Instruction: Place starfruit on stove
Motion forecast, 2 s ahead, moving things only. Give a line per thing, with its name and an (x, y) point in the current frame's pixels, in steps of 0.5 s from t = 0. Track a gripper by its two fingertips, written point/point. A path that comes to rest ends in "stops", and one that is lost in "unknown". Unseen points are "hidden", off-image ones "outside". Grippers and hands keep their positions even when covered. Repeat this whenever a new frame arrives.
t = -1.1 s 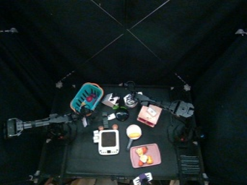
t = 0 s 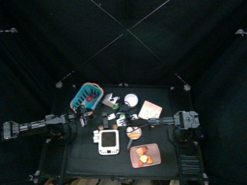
green starfruit: (122, 117) (112, 129) (109, 138) (110, 138) (111, 138)
robot's right gripper: (119, 122)/(126, 119) (109, 134)/(116, 132) (105, 141)/(112, 140) (106, 141)/(114, 140) (107, 140)/(115, 140)

